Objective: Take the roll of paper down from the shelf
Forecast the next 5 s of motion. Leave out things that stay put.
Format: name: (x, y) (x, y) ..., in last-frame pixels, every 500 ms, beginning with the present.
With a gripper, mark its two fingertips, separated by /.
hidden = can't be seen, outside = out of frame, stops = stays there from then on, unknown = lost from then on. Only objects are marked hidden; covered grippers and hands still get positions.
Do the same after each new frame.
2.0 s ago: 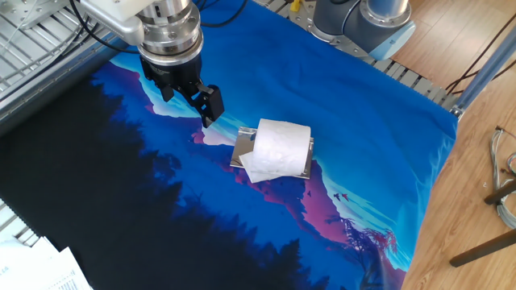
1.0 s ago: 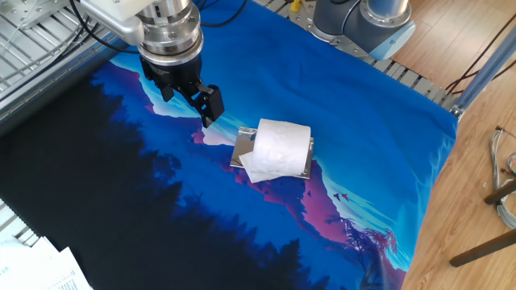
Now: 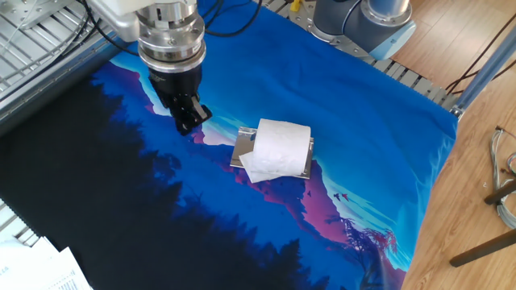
gripper: (185, 131)/(184, 131) (207, 136)/(196, 130) (245, 134)/(196, 131) (251, 118)/(205, 133) (250, 111)/(214, 139) (259, 112)/(239, 147) (262, 107)/(250, 141) (266, 111)/(256, 144) (263, 117)/(252, 146) (260, 119)/(248, 148) (261, 110)/(249, 142)

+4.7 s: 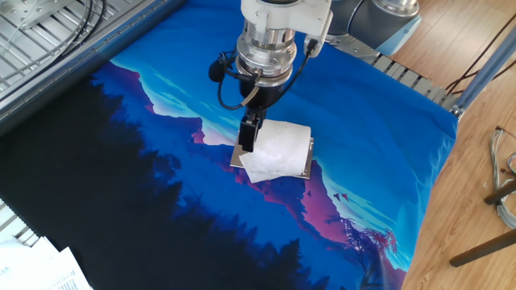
white paper roll: (281, 148) (281, 148) (281, 148) (281, 148) (282, 149) (283, 150) (283, 151) (285, 151) (282, 146) (266, 142) (247, 135)
shiny metal shelf: (272, 153) (272, 153) (272, 153) (272, 153) (272, 153) (272, 153) (273, 153) (276, 152) (276, 149) (275, 147) (274, 143)
gripper: (260, 119)/(249, 148) (261, 107)/(251, 140) (266, 109)/(259, 143) (277, 117)/(269, 151) (284, 112)/(277, 147) (283, 118)/(276, 152) (279, 123)/(274, 158) (282, 127)/(278, 157) (279, 121)/(275, 152) (267, 117)/(263, 148) (245, 111)/(242, 142)

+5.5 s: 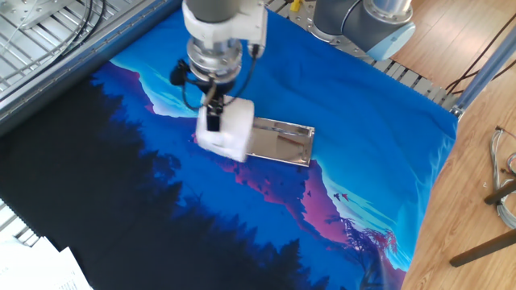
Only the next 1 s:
white paper roll: (226, 127) (206, 124) (186, 120)
gripper: (217, 98)/(214, 128) (194, 83)/(185, 115) (200, 92)/(190, 109)

